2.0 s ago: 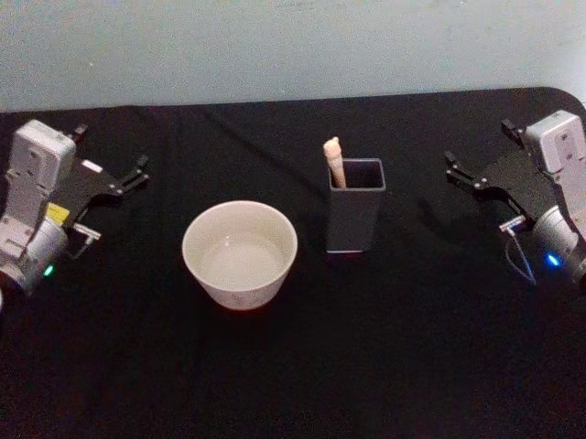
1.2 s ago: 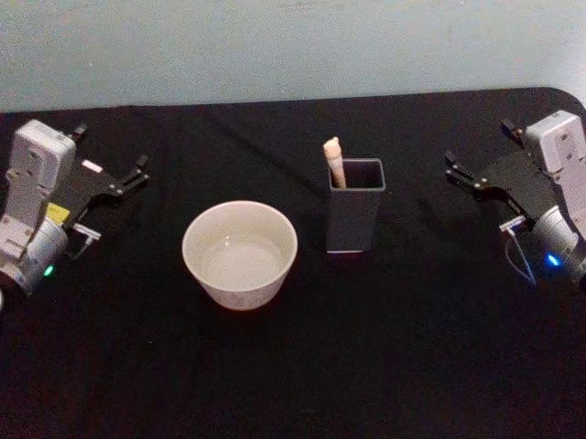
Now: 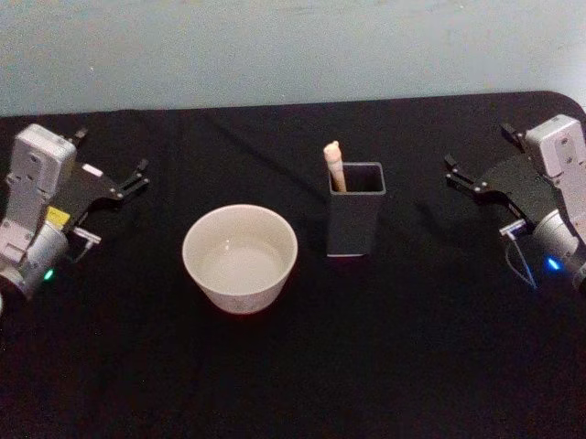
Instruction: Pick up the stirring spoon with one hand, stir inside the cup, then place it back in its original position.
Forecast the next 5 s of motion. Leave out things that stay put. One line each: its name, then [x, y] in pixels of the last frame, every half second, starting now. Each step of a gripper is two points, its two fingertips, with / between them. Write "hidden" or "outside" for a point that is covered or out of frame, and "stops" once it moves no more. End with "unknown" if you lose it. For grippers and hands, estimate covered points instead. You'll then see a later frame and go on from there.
metal spoon with beige handle: [342, 190] [342, 190] [342, 190] [342, 190] [342, 190] [342, 190] [342, 190] [342, 190] [342, 190] [343, 190] [346, 175]
robot's right gripper: [451, 154]/[505, 124] [442, 150]/[495, 119] [408, 142]/[457, 109] [352, 167]/[393, 127] [327, 172]/[367, 135] [311, 163]/[351, 126] [309, 165]/[349, 130] [310, 165]/[350, 130] [317, 158]/[342, 136] [327, 151]/[335, 143] [330, 143]/[340, 136]

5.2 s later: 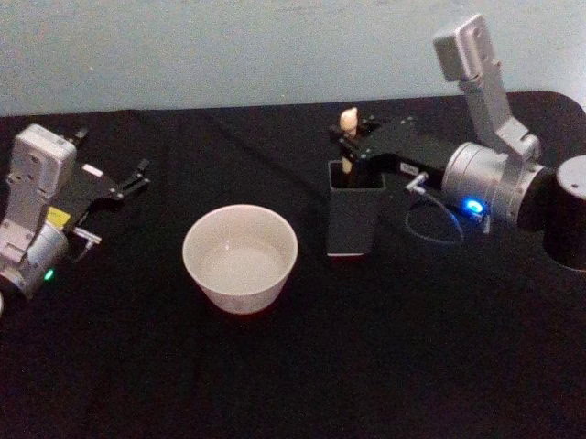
metal spoon with beige handle: [347, 166] [343, 122] [307, 114] [269, 146] [240, 185] [232, 209] [238, 209] [252, 215] [253, 232] [241, 236] [242, 223]
robot's right gripper: [335, 125]/[344, 118] [339, 70]/[350, 63] [305, 58]/[316, 49] [244, 118]/[254, 108] [226, 152]/[235, 142] [215, 178]/[224, 167] [220, 177]/[229, 167] [239, 181]/[249, 171] [241, 195]/[250, 184] [215, 207]/[224, 196] [218, 186]/[228, 175]

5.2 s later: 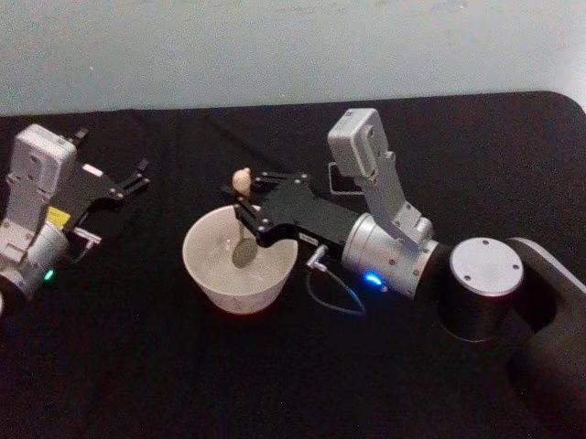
metal spoon with beige handle: [243, 218] [240, 225] [238, 232] [235, 234] [232, 218] [251, 216] [259, 225] [241, 241] [229, 234] [248, 216] [249, 201]
robot's right gripper: [228, 183]/[238, 172] [251, 187]/[261, 177] [243, 209]/[252, 198] [217, 204]/[227, 193] [215, 186]/[225, 175] [240, 179]/[250, 168] [249, 194]/[258, 183] [224, 211]/[233, 200] [212, 200]/[221, 189] [234, 180]/[243, 170] [235, 164]/[245, 154]

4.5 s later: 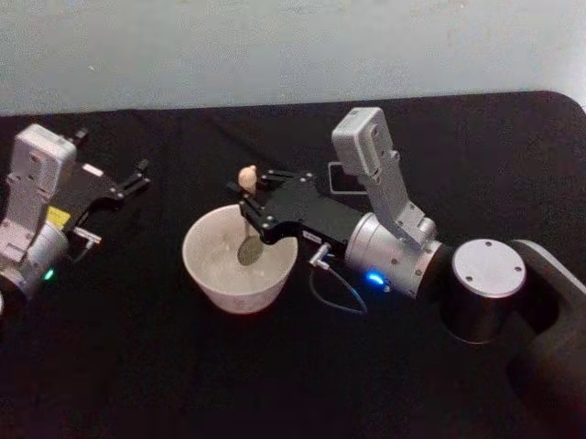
metal spoon with beige handle: [248, 216] [249, 201] [278, 133] [331, 97] [356, 108] [353, 135] [350, 160] [348, 171] [347, 182] [345, 191] [342, 190]
robot's right gripper: [234, 180]/[243, 170] [235, 164]/[245, 154] [259, 88]/[271, 77] [332, 51]/[345, 42] [361, 67]/[374, 59] [352, 92]/[364, 85] [342, 127]/[354, 120] [340, 147]/[351, 140] [341, 154]/[352, 146] [334, 155]/[356, 141] [323, 163]/[367, 134]

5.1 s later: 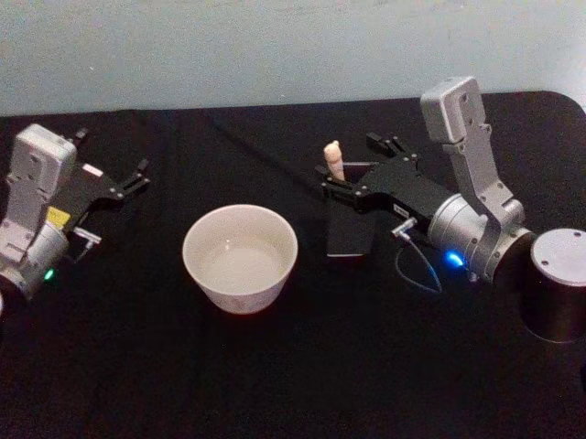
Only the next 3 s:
robot's right gripper: [321, 164]/[370, 133] [346, 92]/[404, 67] [418, 102]/[477, 88] [412, 123]/[469, 107] stops

